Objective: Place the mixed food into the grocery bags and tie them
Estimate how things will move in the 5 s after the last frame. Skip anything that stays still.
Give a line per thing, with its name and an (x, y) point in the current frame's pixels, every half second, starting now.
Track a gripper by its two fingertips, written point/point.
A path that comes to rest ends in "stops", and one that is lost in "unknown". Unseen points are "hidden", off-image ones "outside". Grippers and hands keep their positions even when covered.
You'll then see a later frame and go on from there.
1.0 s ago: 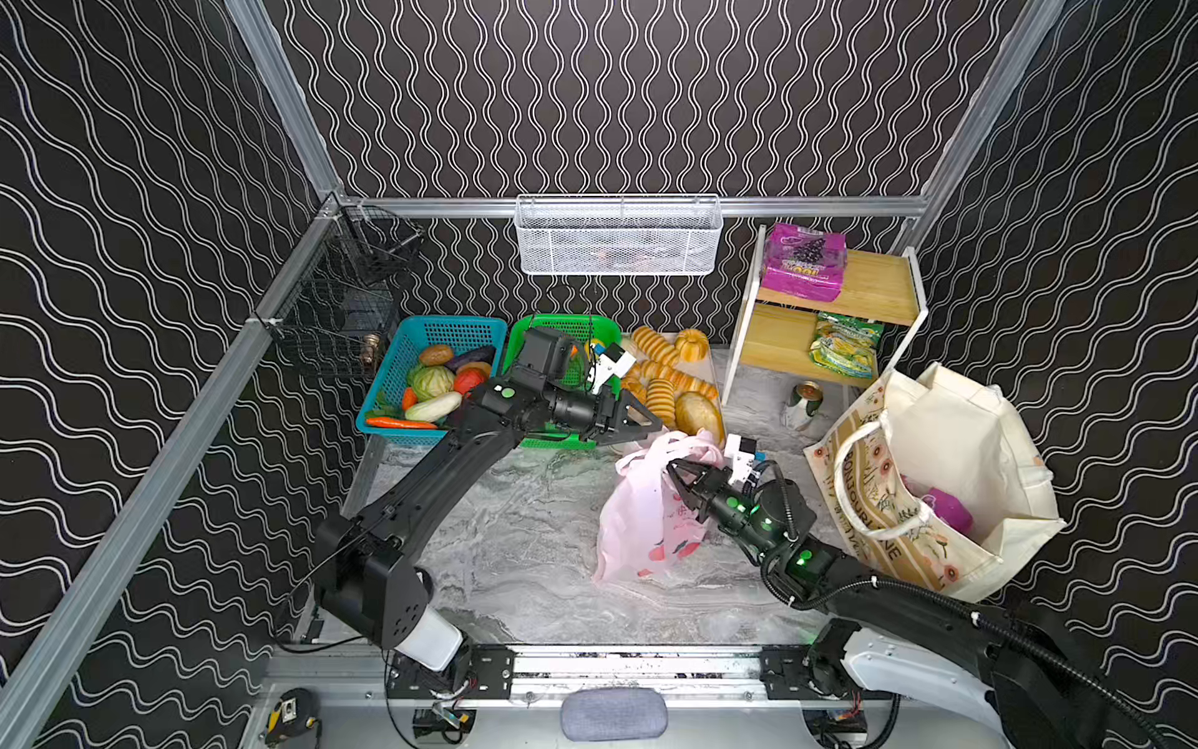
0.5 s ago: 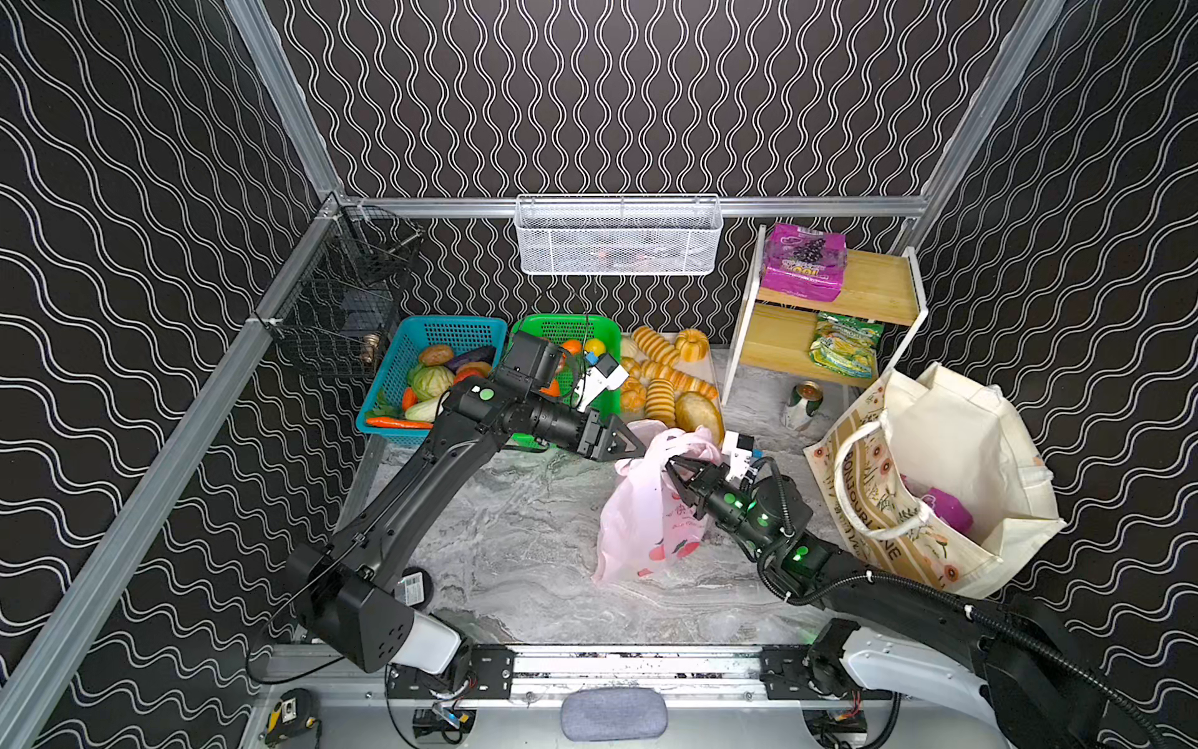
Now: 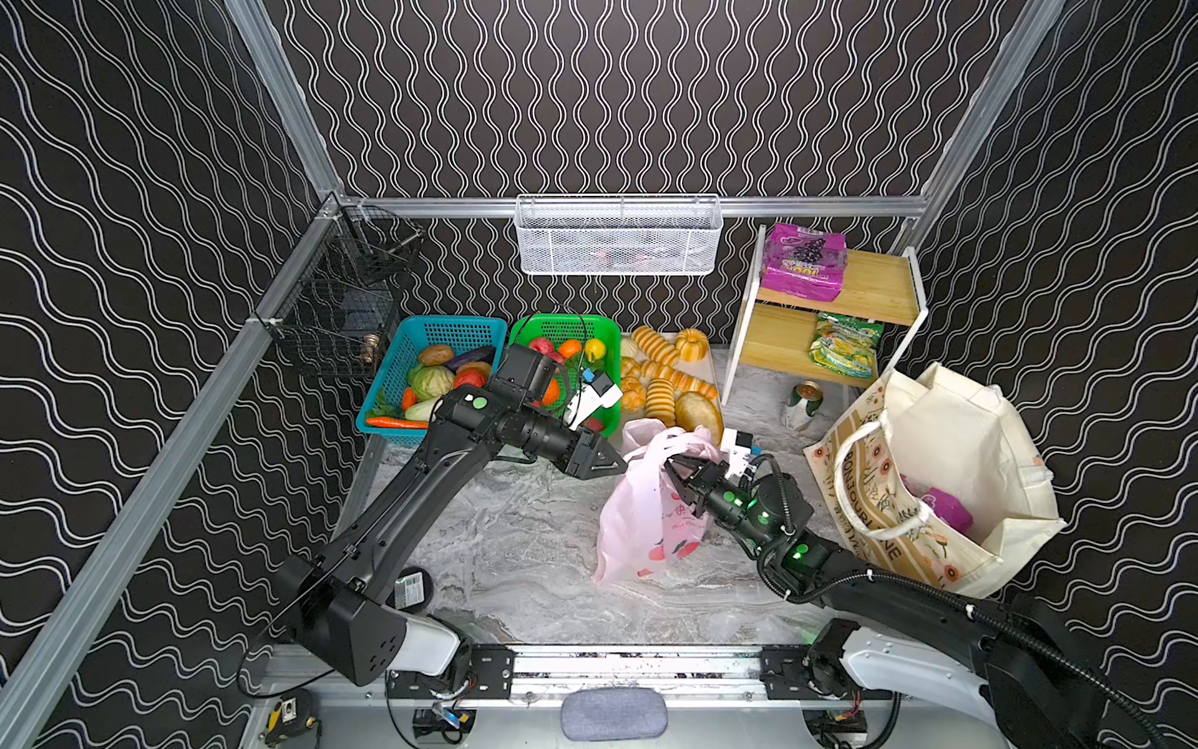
pink plastic grocery bag: (653, 504) (653, 505) (653, 506) (657, 507) (655, 504) (649, 493) (631, 485) (621, 494) (618, 502) (644, 479) (780, 383)
robot's left gripper: (614, 461)/(625, 468) (619, 459)/(625, 463) (620, 457)/(620, 457) (591, 442)/(591, 442) (546, 475)/(546, 475) (517, 469)/(539, 465) (508, 455)/(524, 454) (526, 465)/(542, 461) (514, 470)/(548, 466) (532, 453)/(555, 439) (547, 433)/(559, 422)
robot's right gripper: (662, 454)/(662, 454) (661, 455)/(661, 455) (666, 461)/(666, 461) (734, 471)/(734, 471) (768, 470)/(768, 470) (736, 434)/(779, 442) (711, 414)/(764, 404) (711, 457)/(740, 447) (616, 473)/(652, 447) (636, 456)/(636, 456) (819, 361)/(819, 361)

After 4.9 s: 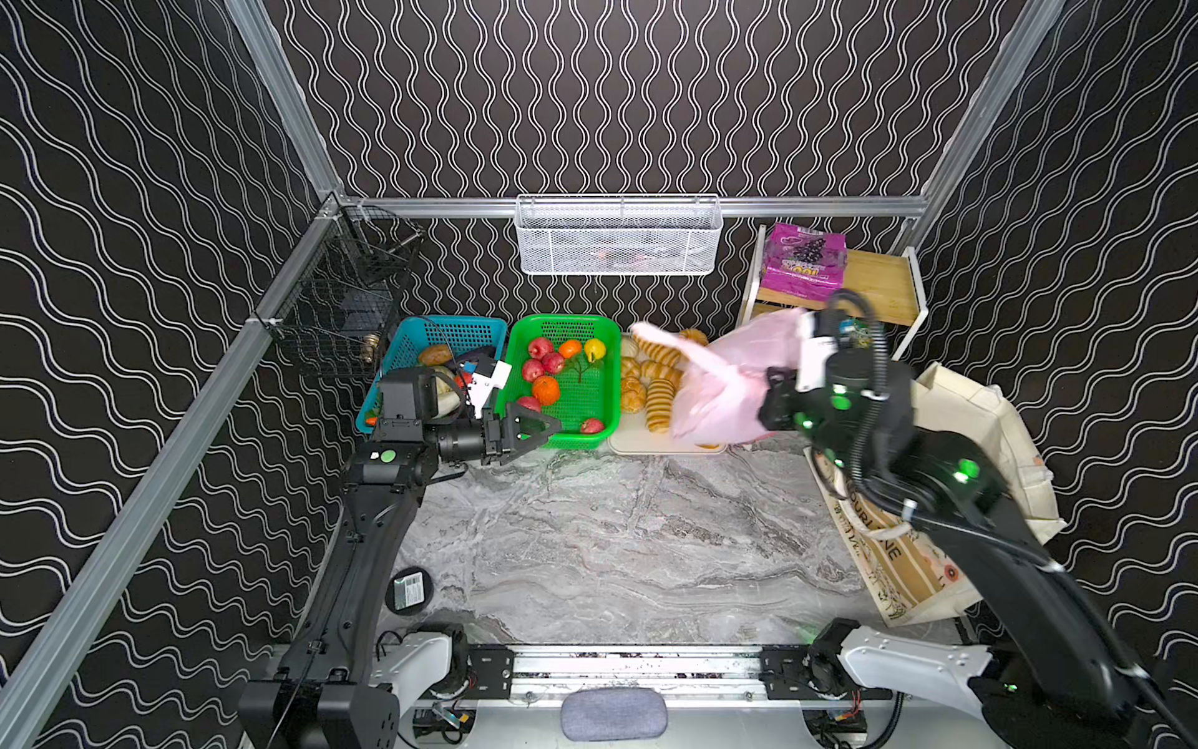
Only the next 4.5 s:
pink plastic grocery bag: (741, 380) (934, 396) (993, 427) (964, 467) (946, 470) (940, 473) stops
robot's left gripper: (547, 436)/(559, 425) (548, 430)/(562, 422) (555, 434)/(569, 428) (555, 438)/(570, 432) (554, 438)/(570, 432) (539, 430)/(565, 425) (465, 455)/(509, 442) (446, 469)/(492, 467) (458, 452)/(502, 452) (455, 449)/(500, 448)
robot's right gripper: (766, 372)/(766, 372) (970, 388)/(970, 388) (1045, 367)/(1045, 367) (925, 444)/(925, 444) (922, 451)/(940, 476) (910, 348)/(963, 383) (740, 432)/(789, 427) (775, 429)/(823, 429) (767, 456)/(811, 455) (774, 444)/(819, 446)

